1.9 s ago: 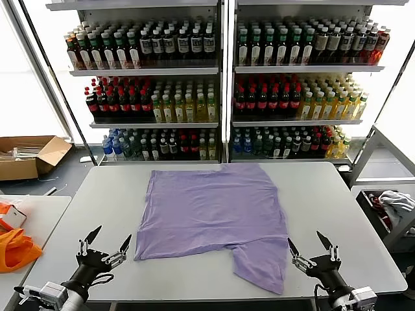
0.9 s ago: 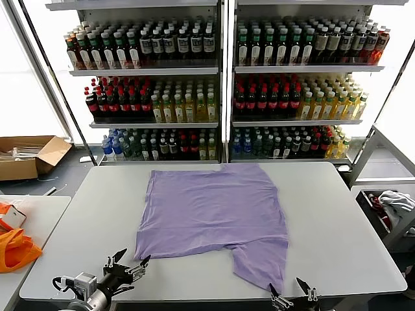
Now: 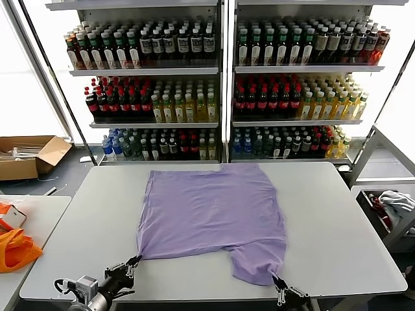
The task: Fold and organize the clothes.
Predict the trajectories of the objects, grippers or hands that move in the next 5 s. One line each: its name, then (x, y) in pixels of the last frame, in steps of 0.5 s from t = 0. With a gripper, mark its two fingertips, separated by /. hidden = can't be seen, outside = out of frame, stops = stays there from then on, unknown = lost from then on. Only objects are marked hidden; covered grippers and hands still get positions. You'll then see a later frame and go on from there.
purple T-shirt: (217, 216) (215, 220) (213, 221) (213, 221) (213, 220) (213, 218) (211, 212) (209, 206) (209, 205) stops
robot's left gripper: (141, 254)/(142, 255) (138, 258)/(139, 259) (140, 255)/(141, 256) (140, 255)/(141, 255) (139, 257)/(141, 258) (138, 255)/(139, 255) (140, 242)/(141, 243) (139, 222)/(140, 222) (131, 209)/(141, 211) (131, 222)/(153, 228) (133, 226)/(155, 231)
robot's right gripper: (276, 278)/(274, 279) (276, 278)/(274, 279) (283, 280)/(274, 284) (284, 284)/(270, 289) (270, 283)/(269, 284) (269, 255)/(267, 255) (269, 222)/(267, 222) (262, 193)/(261, 194) (261, 193)/(248, 195) (285, 217)/(261, 221) (281, 224)/(267, 225)

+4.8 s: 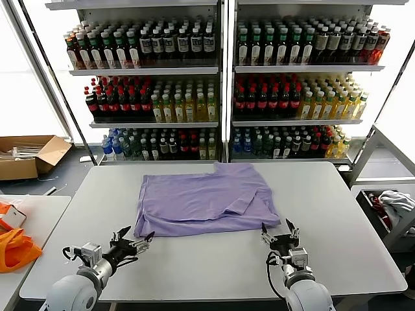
purple T-shirt: (208, 202) (208, 202) (208, 202) (210, 206) (212, 209) (215, 213) (215, 213) (215, 213) (214, 216) (213, 225) (211, 233)
robot's left gripper: (133, 226)/(155, 231) (135, 226)/(155, 230) (142, 229)/(148, 230) (140, 228)/(141, 228) (136, 235)/(138, 235) (133, 235)/(137, 235) (127, 229)/(145, 232) (137, 229)/(144, 230) (137, 233)/(139, 233) (132, 248)/(134, 248) (127, 267)/(128, 267)
robot's right gripper: (284, 223)/(264, 225) (276, 223)/(271, 224) (273, 227)/(272, 227) (272, 236)/(271, 237) (276, 248)/(275, 248) (277, 252)/(276, 252) (278, 252)/(276, 252) (277, 252)/(275, 252) (275, 257)/(273, 258) (279, 272)/(277, 272) (287, 280)/(285, 281)

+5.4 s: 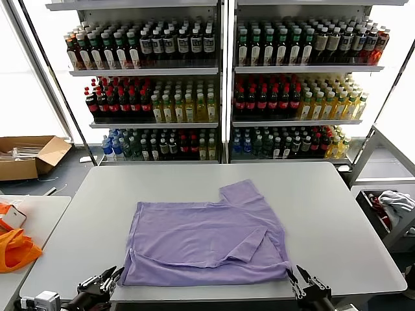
purple T-shirt: (210, 240) (210, 240) (210, 240) (210, 240) (210, 240) (210, 238) (208, 236) (206, 237) (205, 251) (205, 256) (205, 256)
robot's left gripper: (118, 265)/(125, 266) (107, 239)/(129, 244) (126, 215)/(147, 223) (136, 197)/(156, 203) (134, 200)/(153, 204) (142, 204)/(151, 206) (144, 198)/(145, 199) (137, 198)/(138, 199) (128, 231)/(129, 232) (116, 237)/(129, 242) (111, 244)/(138, 246)
robot's right gripper: (301, 262)/(288, 266) (312, 227)/(286, 236) (286, 196)/(264, 202) (266, 178)/(247, 183) (253, 181)/(241, 184) (246, 183)/(244, 184) (244, 173)/(242, 173) (255, 183)/(254, 184) (276, 229)/(274, 229) (296, 237)/(282, 241) (321, 237)/(292, 243)

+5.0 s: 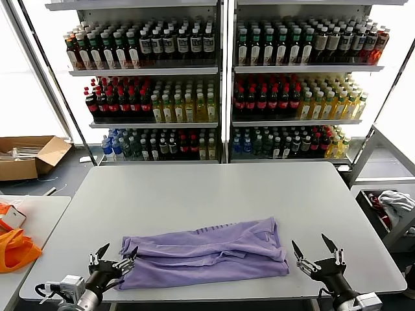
purple T-shirt: (205, 256) (205, 256) (206, 256) (180, 253) (154, 248) (145, 244) (163, 247) (164, 248) stops
robot's left gripper: (111, 244)/(138, 246) (118, 257)/(144, 252) (132, 259)/(143, 256) (129, 250)/(131, 250) (81, 224)/(83, 224) (105, 201)/(107, 201) (174, 223)/(176, 224) (184, 234)/(191, 237) (150, 209)/(172, 217) (122, 220)/(147, 224) (135, 231)/(155, 234)
robot's right gripper: (321, 237)/(292, 243) (321, 239)/(292, 245) (320, 239)/(291, 246) (317, 241)/(288, 247) (318, 241)/(289, 248) (322, 242)/(292, 249) (323, 247)/(293, 253) (325, 247)/(295, 253) (321, 246)/(291, 252) stops

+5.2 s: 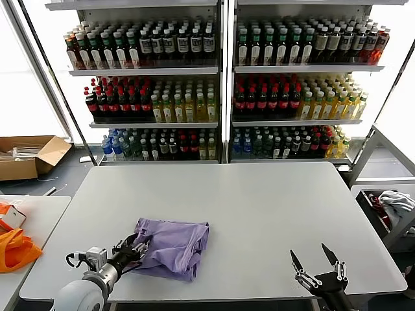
purple T-shirt: (167, 249) (166, 249) (164, 248) (164, 249) (165, 249) (147, 244) (113, 235) (102, 226) (156, 229) (187, 232) (194, 233)
robot's left gripper: (138, 234)/(153, 236) (139, 232)/(141, 232) (133, 229)/(135, 229) (128, 232)/(143, 232) (133, 237)/(148, 238) (139, 236)/(141, 236) (92, 216)/(94, 216) (82, 196)/(84, 196) (191, 228)/(193, 228) (226, 219)/(238, 218) (185, 188)/(206, 185)
robot's right gripper: (319, 246)/(290, 252) (320, 247)/(291, 253) (319, 247)/(289, 253) (321, 246)/(292, 252) (326, 244)/(296, 249) (331, 242)/(300, 247) (328, 241)/(298, 246) (327, 239)/(296, 244) (327, 240)/(296, 244) (301, 240)/(273, 242) (247, 242)/(226, 241)

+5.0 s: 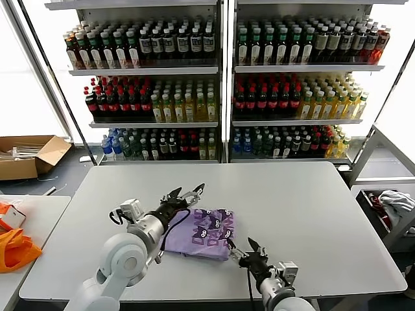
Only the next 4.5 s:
purple T-shirt: (194, 233) (197, 234) (211, 232) (230, 230) stops
robot's left gripper: (185, 188)/(206, 185) (153, 184)/(173, 179) (139, 191)/(159, 185) (134, 195)/(154, 189) (133, 196)/(153, 190) (133, 203)/(153, 197) (135, 207)/(155, 201) (135, 209)/(156, 204) (133, 207)/(154, 203) (117, 209)/(142, 208)
robot's right gripper: (247, 242)/(226, 241) (220, 239)/(212, 240) (244, 237)/(242, 237) (270, 219)/(261, 222) (265, 185)/(242, 193) (237, 203)/(216, 214) (242, 196)/(220, 207) (258, 209)/(236, 218) (281, 183)/(254, 188) (309, 203)/(281, 206)

